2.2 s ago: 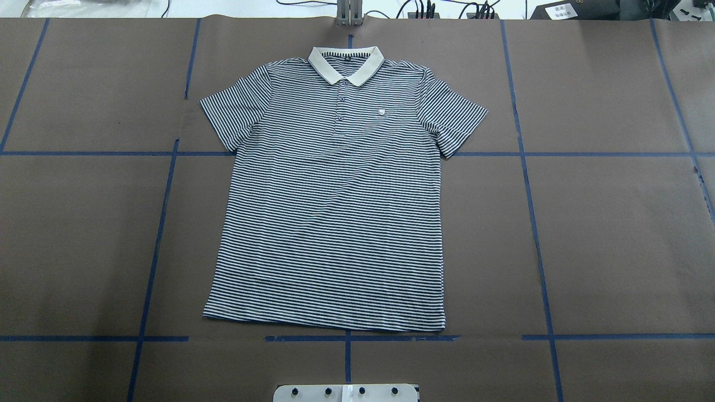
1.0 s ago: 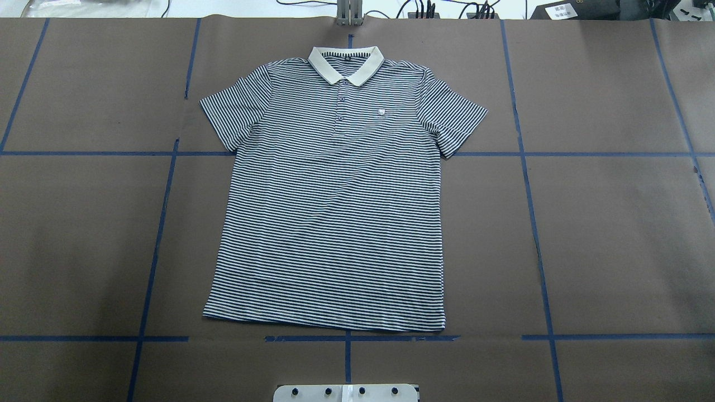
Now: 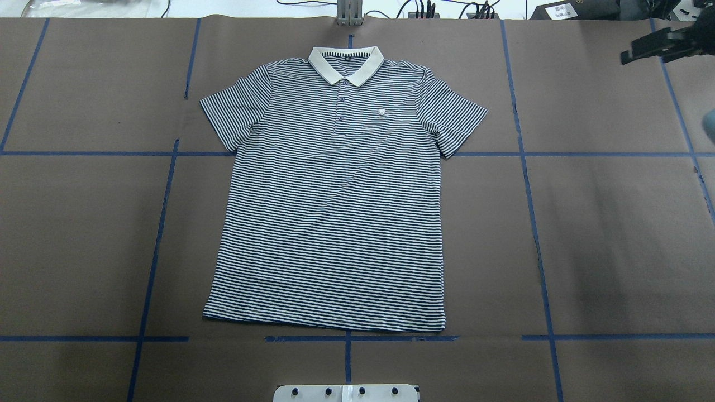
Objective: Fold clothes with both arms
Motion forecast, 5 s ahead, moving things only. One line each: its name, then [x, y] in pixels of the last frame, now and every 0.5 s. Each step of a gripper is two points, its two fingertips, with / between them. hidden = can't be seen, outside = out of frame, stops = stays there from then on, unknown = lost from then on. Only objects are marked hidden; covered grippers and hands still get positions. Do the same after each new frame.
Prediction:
robot's right gripper: [617, 60]/[655, 59] [503, 66]/[535, 73] [478, 95]/[500, 99] [476, 105]/[494, 107] [470, 107]/[488, 109] [470, 110]/[488, 112] [472, 110]/[488, 112] [476, 109]/[476, 109] [449, 96]/[449, 96] [382, 100]/[382, 101] [370, 104]/[371, 104]

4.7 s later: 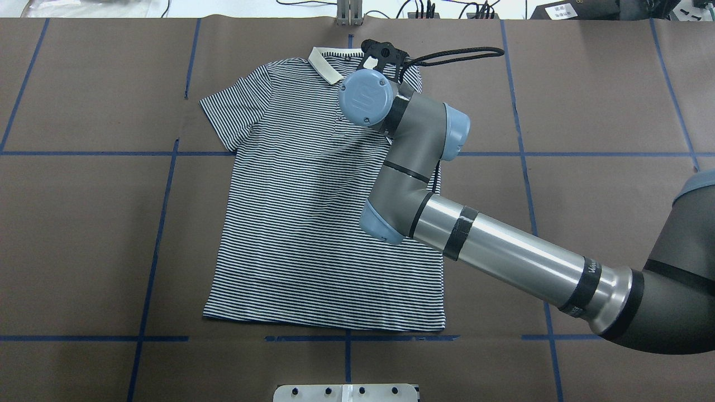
robot's left gripper: outside outside outside [24, 48]/[60, 58] [137, 56]/[165, 57] [172, 79]/[199, 80] [194, 93]/[218, 95] [197, 95]/[219, 97] [194, 97]/[215, 99] [197, 97]/[215, 98] [208, 98]/[208, 98]
robot's right gripper: [372, 102]/[372, 103] [365, 99]/[378, 102] [393, 62]/[434, 64] [509, 54]/[549, 50] [549, 60]/[587, 54] [552, 61]/[589, 55] [553, 62]/[591, 56] [555, 63]/[592, 57] stops

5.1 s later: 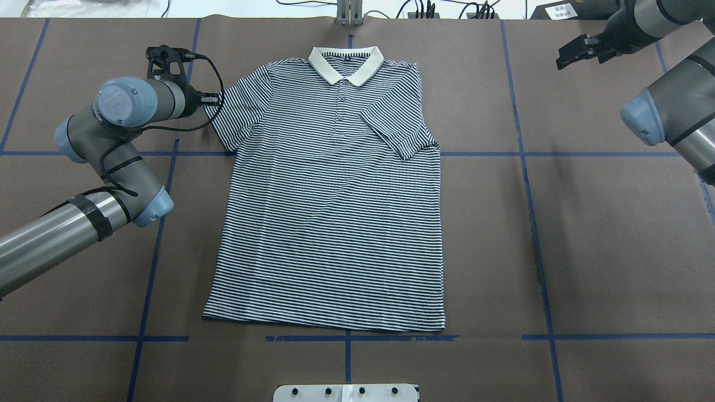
robot's left gripper: [208, 98]/[208, 98] [221, 91]/[221, 91] [270, 87]/[270, 87] [302, 93]/[303, 93] [295, 91]/[320, 88] [255, 107]/[298, 104] [238, 184]/[282, 181] [213, 256]/[251, 252] [205, 291]/[230, 289] [203, 303]/[226, 301] [202, 304]/[224, 303]
robot's right gripper: [558, 66]/[596, 60] [558, 66]/[596, 60] [558, 66]/[596, 60] [558, 66]/[596, 60] [551, 63]/[589, 58] [501, 106]/[540, 107] [449, 216]/[492, 224] [427, 280]/[470, 289] [425, 286]/[468, 296] stops

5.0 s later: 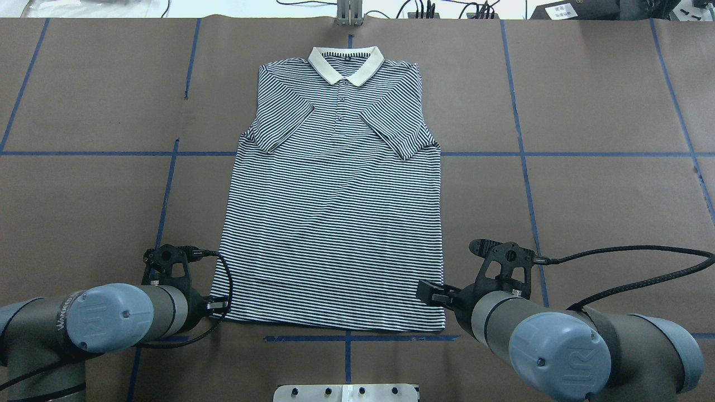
striped polo shirt: [334, 199] [334, 199] [334, 199] [334, 199] [334, 199] [334, 199] [334, 202] [335, 210] [335, 250] [334, 232] [333, 191]
robot's left gripper: [202, 304]/[224, 303] [203, 305]/[222, 304] [214, 304]/[215, 304] [217, 303]/[218, 303] [220, 304]/[220, 304] [220, 304]/[221, 304] [221, 304]/[221, 304] [214, 316]/[215, 316] [181, 331]/[182, 331] [197, 253]/[199, 253] [206, 158]/[207, 158]
robot's right gripper: [427, 286]/[471, 296] [427, 286]/[472, 296] [427, 287]/[471, 297] [424, 307]/[455, 316] [425, 313]/[451, 322] [425, 315]/[446, 323] [435, 314]/[436, 315] [453, 312]/[454, 312] [500, 334]/[501, 334] [472, 258]/[473, 258] [442, 149]/[443, 149]

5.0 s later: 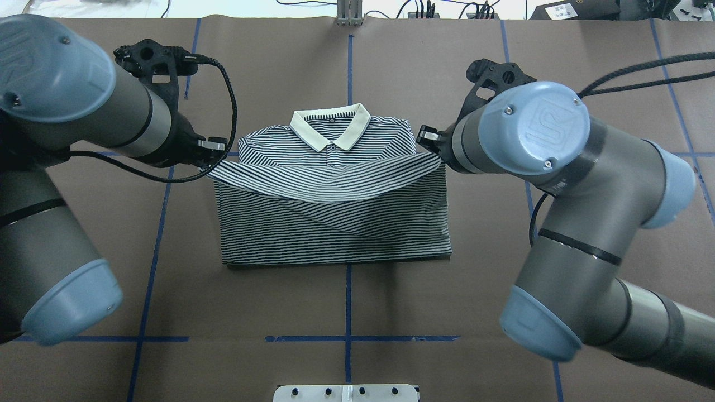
striped polo shirt: [333, 191] [330, 183] stops
robot's left gripper: [205, 160]/[206, 160] [217, 114]/[217, 114] [215, 105]/[216, 105] [221, 120]/[222, 120] [209, 126]/[235, 130] [191, 141]/[231, 149] [193, 210]/[229, 209] [221, 231]/[235, 229] [225, 232]/[239, 229] stops
robot's right gripper: [443, 151]/[444, 151] [421, 107]/[422, 107] [427, 103]/[428, 103] [430, 109]/[432, 110] [419, 104]/[450, 112] [446, 105]/[485, 106] [457, 103]/[496, 103] stops

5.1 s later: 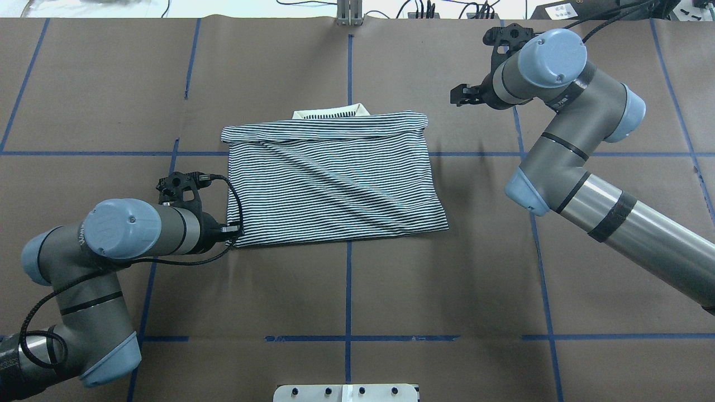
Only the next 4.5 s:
striped polo shirt: [331, 179] [330, 176] [316, 171] [287, 156] [263, 134] [257, 132] stops
robot's left gripper: [231, 234]/[237, 233] [231, 228]/[232, 228] [199, 187]/[200, 187] [174, 111]/[174, 111] [175, 57]/[176, 57] [152, 44]/[173, 49] [137, 35]/[175, 47] stops
robot's right gripper: [459, 102]/[497, 103] [459, 103]/[497, 104] [458, 103]/[497, 104] [460, 103]/[498, 104] [461, 103]/[499, 105] [431, 97]/[469, 104] [350, 90]/[376, 103] [313, 105]/[333, 117] [320, 112]/[340, 123] [325, 116]/[345, 127]

